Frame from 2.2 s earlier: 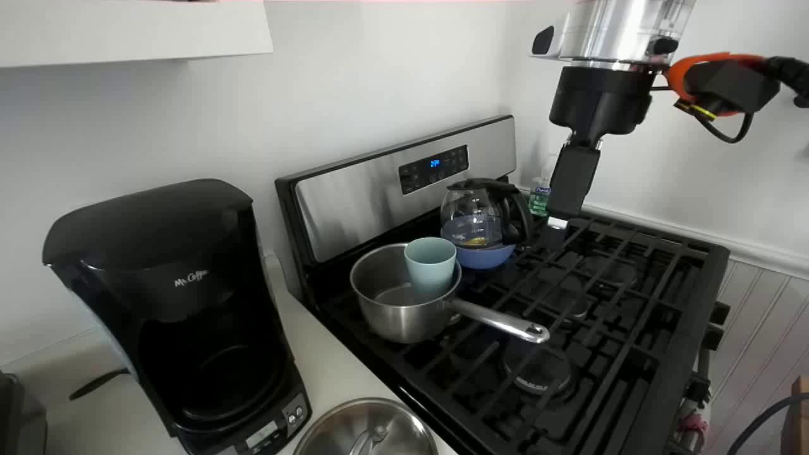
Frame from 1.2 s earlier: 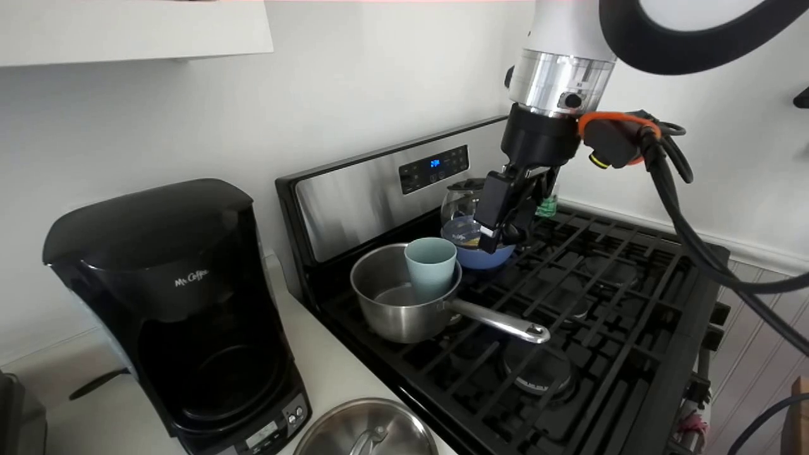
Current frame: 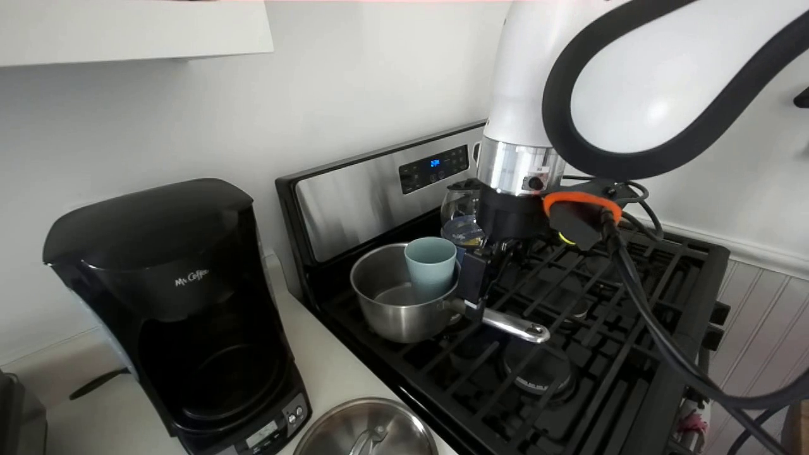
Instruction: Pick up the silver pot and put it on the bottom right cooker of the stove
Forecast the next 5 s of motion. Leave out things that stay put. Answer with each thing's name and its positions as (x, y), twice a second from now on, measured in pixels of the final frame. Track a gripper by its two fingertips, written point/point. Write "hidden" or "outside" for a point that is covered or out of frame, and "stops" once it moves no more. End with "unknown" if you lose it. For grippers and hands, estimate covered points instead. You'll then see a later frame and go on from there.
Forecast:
silver pot: (417, 298) (417, 298) (417, 298) (417, 298) (418, 298) (418, 298) (418, 298) (418, 299) (411, 297) (395, 291) (385, 288)
light teal cup: (431, 269) (431, 269) (431, 269) (431, 269) (432, 269) (432, 269) (432, 269) (432, 270) (423, 268) (402, 262) (392, 259)
gripper: (506, 287)/(475, 317) (513, 306)/(483, 338) (502, 313)/(473, 343) (501, 335)/(473, 367) (510, 342)/(481, 376) (525, 330)/(495, 367) (515, 322)/(492, 349) (510, 348)/(503, 357) (486, 335)/(483, 339) (469, 302)/(466, 305) (467, 299)/(465, 303)

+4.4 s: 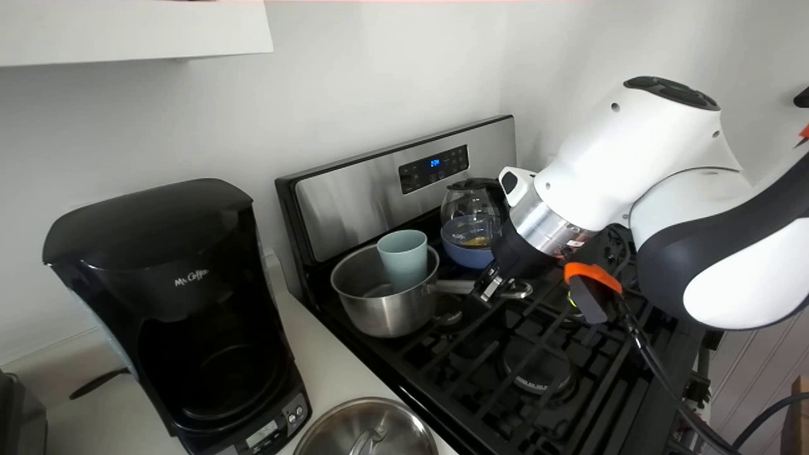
silver pot: (397, 292) (387, 289) (377, 289) (372, 310) (373, 309) (373, 303) (371, 289) (369, 294) (371, 290) (394, 224) (418, 182)
light teal cup: (404, 263) (394, 260) (384, 261) (378, 284) (380, 283) (380, 277) (379, 264) (376, 266) (379, 260) (403, 197) (429, 158)
gripper: (468, 306)/(465, 310) (470, 301)/(468, 305) (453, 300)/(452, 305) (450, 327)/(449, 332) (450, 328)/(448, 333) (448, 321)/(447, 326) (445, 303)/(444, 307) (446, 303)/(445, 307) (456, 311)/(455, 316) (467, 242)/(465, 245) (502, 191)/(500, 193)

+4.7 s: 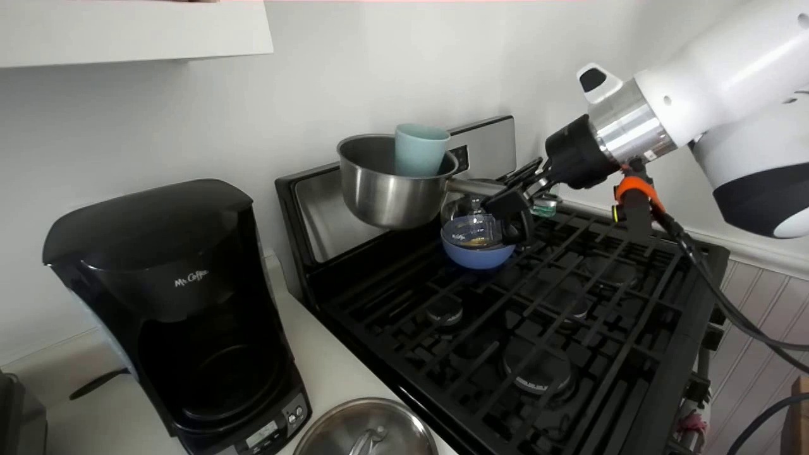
silver pot: (410, 185) (426, 180) (442, 175) (457, 159) (489, 107) (546, 88) (590, 104) (618, 133) (619, 165) (617, 192) (620, 201)
light teal cup: (420, 159) (437, 157) (454, 154) (471, 140) (511, 89) (577, 72) (623, 88) (649, 119) (647, 151) (642, 177) (648, 189)
gripper: (481, 210)/(479, 213) (505, 188)/(502, 190) (511, 209)/(509, 211) (517, 187)/(514, 188) (533, 140)/(530, 140) (587, 110)/(583, 109) (634, 128)/(629, 128) (657, 154)/(652, 153) (643, 191)/(637, 191) (641, 211)/(636, 211) (639, 226)/(634, 226)

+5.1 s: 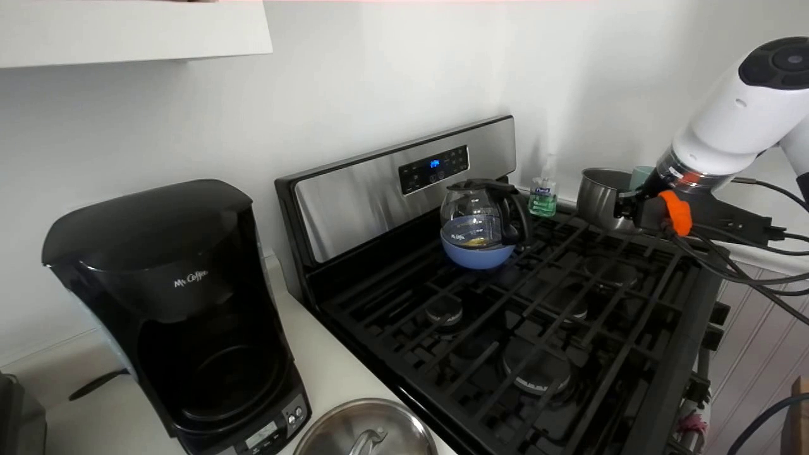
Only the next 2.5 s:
silver pot: (621, 202) (621, 211) (621, 219) (621, 225) stops
gripper: (638, 225)/(633, 224) (636, 231)/(631, 230) (631, 245)/(626, 244) (625, 247)/(614, 245) (633, 245)/(596, 242) (658, 226)/(604, 223)

